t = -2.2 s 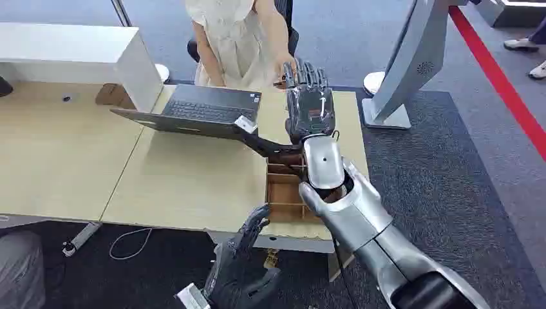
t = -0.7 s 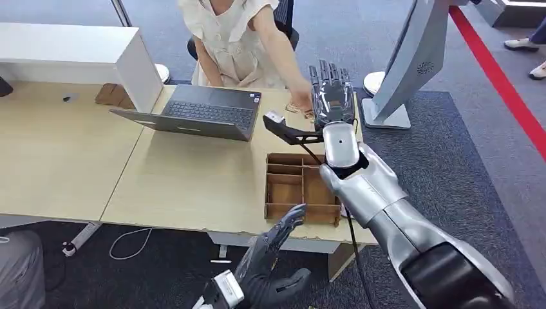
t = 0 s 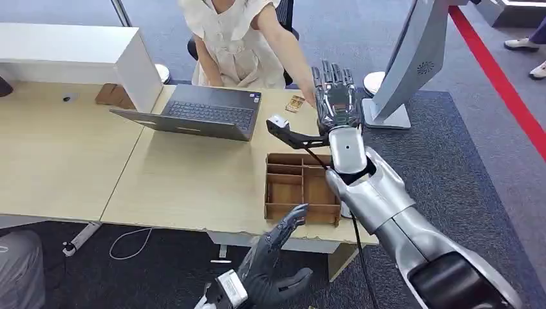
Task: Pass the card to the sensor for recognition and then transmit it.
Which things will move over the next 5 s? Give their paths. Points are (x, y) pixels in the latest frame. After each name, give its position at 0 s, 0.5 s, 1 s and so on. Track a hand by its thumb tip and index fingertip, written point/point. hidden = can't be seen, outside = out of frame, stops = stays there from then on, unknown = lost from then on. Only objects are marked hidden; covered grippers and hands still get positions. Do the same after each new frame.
yellow printed card: hidden (316, 116) hidden hidden hidden hidden hidden (378, 161) (364, 172) (367, 178) (365, 182)
left robot hand: (310, 271)/(306, 206) (311, 271)/(307, 206) (311, 272)/(308, 207) (311, 272)/(309, 207) (310, 271)/(307, 207) (301, 265)/(295, 203) (291, 259)/(282, 199) (282, 254)/(270, 196) (275, 251)/(262, 194) (273, 251)/(257, 194) (264, 247)/(247, 192)
right robot hand: (318, 96)/(315, 68) (320, 96)/(316, 69) (322, 99)/(320, 79) (325, 101)/(322, 87) (329, 106)/(328, 93) (352, 125)/(353, 110) (374, 143)/(378, 127) (377, 161)/(381, 145) (364, 172)/(364, 160) (366, 178)/(365, 168) (364, 183)/(362, 173)
human hand on the right: (314, 105)/(322, 110) (310, 105)/(319, 108) (311, 107)/(322, 105) (314, 109)/(327, 99) (313, 108)/(325, 93) (297, 94)/(307, 86) (281, 79)/(288, 79) (266, 76)/(266, 80) (257, 83)/(249, 86) (255, 82)/(247, 86) (246, 77)/(239, 83)

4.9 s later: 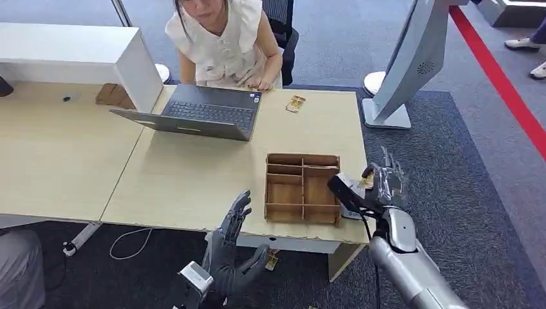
yellow printed card: (369, 181) (349, 189) (344, 192) (348, 187) (361, 182) (362, 187) (358, 192) (353, 193) (353, 194) (387, 165) (429, 127)
small yellow drink bottle: hidden (199, 76) (226, 3) (232, 2) (238, 4) hidden hidden hidden hidden hidden hidden
left robot hand: (265, 248)/(248, 193) (259, 245)/(241, 190) (257, 244)/(236, 191) (257, 243)/(237, 190) (257, 241)/(237, 187) (258, 240)/(238, 186) (259, 240)/(238, 186) (259, 239)/(239, 185) (259, 239)/(239, 185) (262, 239)/(242, 184) (264, 239)/(245, 184)
right robot hand: (368, 181)/(366, 171) (349, 190)/(346, 181) (345, 192)/(342, 182) (349, 188)/(346, 179) (361, 184)/(358, 174) (361, 188)/(359, 179) (359, 192)/(356, 184) (355, 194)/(352, 185) (355, 194)/(352, 185) (388, 166)/(387, 153) (429, 131)/(431, 114)
human hand on the right: (255, 81)/(247, 85) (207, 62)/(203, 73) (229, 1)/(226, 5) (232, 1)/(230, 4) (231, 1)/(228, 4) outside outside outside outside outside outside

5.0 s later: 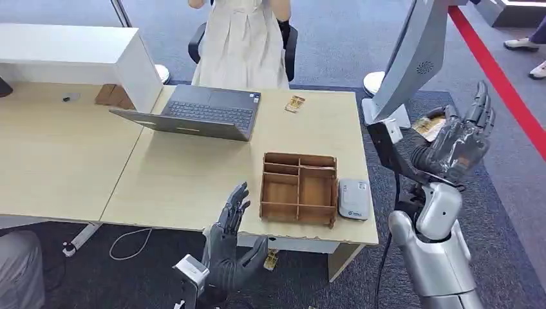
yellow printed card: (429, 127) (399, 105) (354, 95) hidden hidden (324, 83) (312, 74) (297, 86) (298, 97) stops
small yellow drink bottle: hidden (240, 9) (220, 40) (197, 78) (195, 87) (199, 87) (201, 85) (203, 81) (203, 79) (201, 79) (200, 83)
left robot hand: (264, 239)/(245, 184) (288, 253)/(276, 192) (310, 268)/(305, 203) (320, 275)/(318, 209) (324, 279)/(324, 213) (326, 281)/(328, 216) (321, 279)/(321, 215) (305, 274)/(302, 213) (292, 268)/(285, 207) (288, 264)/(280, 203) (288, 262)/(279, 202)
right robot hand: (429, 131)/(431, 114) (400, 110)/(398, 93) (355, 97)/(351, 82) (333, 97)/(330, 81) (329, 97)/(327, 76) (330, 100)/(339, 62) (355, 114)/(376, 59) (378, 153)/(396, 97) (359, 184)/(375, 132) (338, 184)/(351, 136) (323, 184)/(332, 136)
human hand on the left: outside outside outside (200, 68)/(193, 74) (200, 81)/(192, 84) (204, 81)/(196, 85) (207, 77)/(198, 82) (209, 73)/(202, 79) (209, 70)/(202, 77) (206, 70)/(199, 77) (204, 75)/(198, 81)
human hand on the right: outside (241, 6)/(234, 12) (258, 27)/(261, 36) (298, 68)/(309, 75) (319, 88)/(328, 90) (320, 80)/(327, 80) (313, 68)/(319, 70) (301, 79)/(306, 84) (280, 77)/(283, 82) (232, 61)/(227, 66) (206, 79)/(200, 84)

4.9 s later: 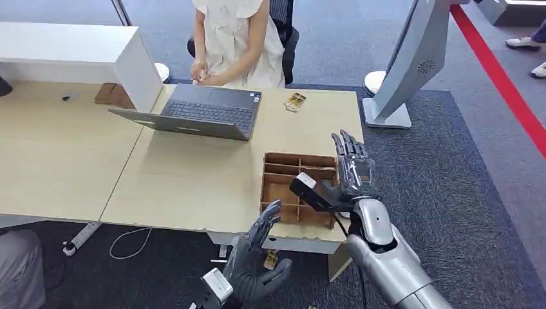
left robot hand: (288, 262)/(279, 201) (289, 263)/(281, 202) (297, 273)/(294, 210) (305, 283)/(307, 219) (310, 284)/(313, 220) (312, 283)/(316, 220) (313, 282)/(316, 219) (312, 278)/(312, 215) (311, 275)/(310, 213) (309, 273)/(308, 211) (307, 269)/(304, 208)
right robot hand: (325, 184)/(334, 135) (316, 186)/(323, 138) (320, 190)/(328, 142) (324, 194)/(333, 146) (325, 194)/(334, 145) (321, 190)/(328, 142) (312, 185)/(319, 136) (306, 183)/(313, 134) (305, 183)/(311, 134) stops

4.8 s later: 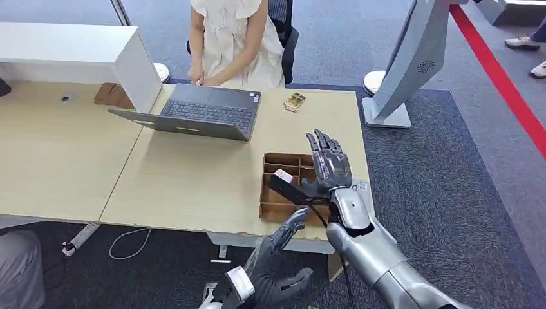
left robot hand: (309, 271)/(306, 210) (306, 266)/(300, 205) (302, 261)/(294, 200) (298, 258)/(289, 198) (293, 256)/(283, 195) (291, 254)/(279, 193) stops

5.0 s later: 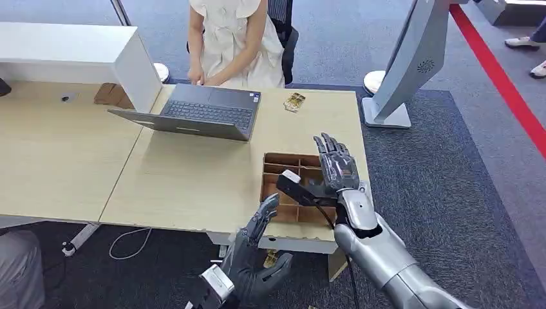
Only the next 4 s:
brownish card: (317, 168) (317, 169) (320, 166) (338, 146) (347, 129) (309, 120) (296, 119) (289, 120) (283, 120)
left robot hand: (288, 256)/(277, 195) (288, 257)/(277, 196) (288, 259)/(278, 197) (292, 264)/(283, 200) (296, 269)/(289, 202) (302, 271)/(296, 207) stops
right robot hand: (308, 185)/(316, 137) (311, 179)/(313, 152) (317, 170)/(314, 158) (339, 152)/(337, 137) (350, 134)/(349, 116) (312, 120)/(309, 100) (299, 119)/(295, 98) (291, 120)/(288, 99) (285, 121)/(282, 101)
human hand on the right: (209, 80)/(204, 85) (209, 80)/(204, 85) (209, 80)/(204, 85) (230, 79)/(227, 84) (258, 80)/(259, 87) (293, 98)/(300, 102) (295, 103)/(302, 107) (287, 105)/(294, 109) (282, 107)/(288, 111)

